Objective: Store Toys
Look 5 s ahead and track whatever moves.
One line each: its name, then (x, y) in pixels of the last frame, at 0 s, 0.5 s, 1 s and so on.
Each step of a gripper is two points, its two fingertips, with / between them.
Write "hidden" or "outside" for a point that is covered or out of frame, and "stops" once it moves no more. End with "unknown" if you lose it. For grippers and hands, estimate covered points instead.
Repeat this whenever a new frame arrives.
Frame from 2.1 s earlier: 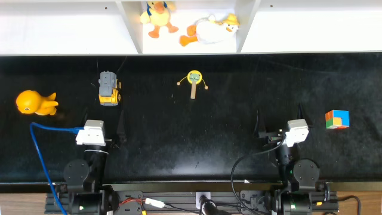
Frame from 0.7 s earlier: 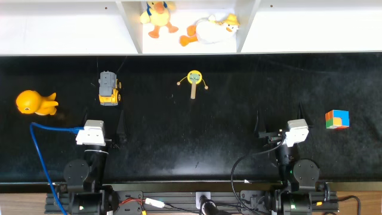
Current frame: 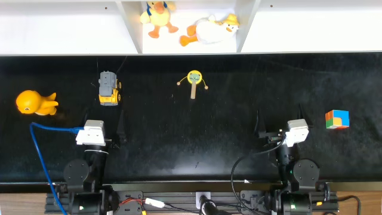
robot's left gripper: (88, 109)/(121, 111) (87, 107)/(120, 110) (67, 116)/(102, 111) (35, 131)/(70, 114) (23, 131)/(58, 110) (19, 144)/(51, 121) (9, 133)/(39, 112) (4, 127)/(37, 111) (14, 121)/(45, 114) (15, 115)/(44, 111) (16, 110)/(39, 109)

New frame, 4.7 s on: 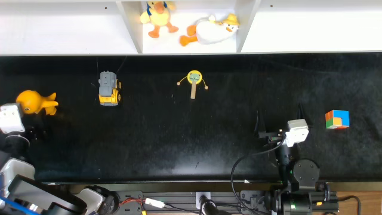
orange dinosaur toy: (36, 103) (36, 103) (33, 101) (19, 89) (15, 61) (19, 39) (25, 31) (31, 28) (35, 28) (37, 29) (39, 30)
robot's left gripper: (16, 114)/(42, 111) (21, 109)/(41, 109) (24, 107)/(34, 106) (13, 98)/(16, 97) (18, 66)/(20, 66) (9, 38)/(11, 37) (16, 33)/(18, 33) (28, 30)/(30, 30) (29, 33)/(31, 32) (23, 35)/(35, 32) (16, 37)/(43, 31)

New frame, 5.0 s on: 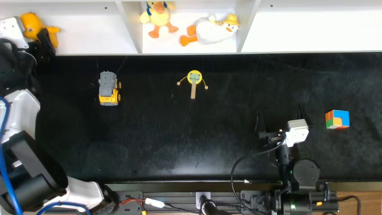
yellow and grey toy truck: (109, 89) (109, 89) (109, 89) (109, 89) (109, 89) (109, 89) (109, 89) (108, 89) (107, 88) (107, 87) (103, 84)
robot's left gripper: (16, 37)/(43, 31) (14, 43)/(45, 35) (16, 58)/(49, 50) (61, 68)/(92, 65) (81, 81)/(109, 76) (92, 89)/(119, 84) (96, 91)/(118, 87) (95, 91)/(114, 88) (97, 90)/(114, 88) (98, 88)/(113, 86) (97, 86)/(112, 84)

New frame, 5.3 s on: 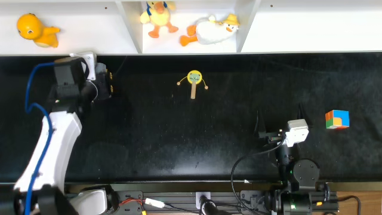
yellow and grey toy truck: (100, 81) (95, 64) (90, 47) (91, 41) (93, 38) stops
robot's left gripper: (91, 81)/(106, 79) (82, 64)/(98, 63) (81, 48)/(97, 47) (81, 39)/(97, 38) (83, 36)/(99, 36) (79, 36)/(98, 35) (74, 36)/(104, 34) (74, 47)/(105, 46) (78, 66)/(111, 65) (71, 73)/(106, 69) (74, 84)/(108, 81)

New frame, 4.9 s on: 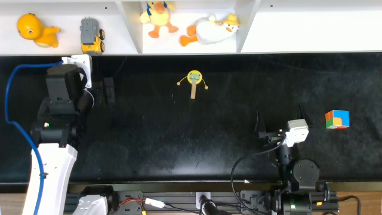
robot's left gripper: (74, 84)/(108, 81) (61, 107)/(95, 98) (65, 127)/(95, 114) (68, 124)/(96, 112) (70, 116)/(99, 107) (75, 115)/(105, 107) stops
robot's right gripper: (259, 109)/(293, 105) (259, 109)/(293, 105) (259, 109)/(293, 105) (259, 109)/(293, 105) (259, 109)/(293, 105) (259, 109)/(293, 105) (259, 109)/(293, 105) (259, 109)/(293, 105) (259, 109)/(293, 105) (259, 109)/(292, 105) (264, 106)/(283, 109)

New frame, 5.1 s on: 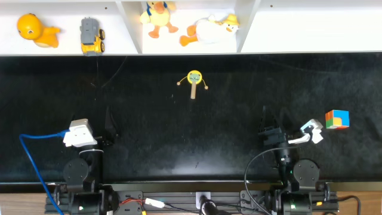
robot's right gripper: (264, 105)/(280, 109) (247, 110)/(268, 110) (237, 92)/(264, 86) (196, 98)/(221, 85) (186, 105)/(206, 96) (182, 99)/(199, 95) (179, 90)/(193, 87) (185, 91)/(192, 90) (191, 93)/(195, 92) (194, 93)/(195, 93) (198, 100)/(198, 100)

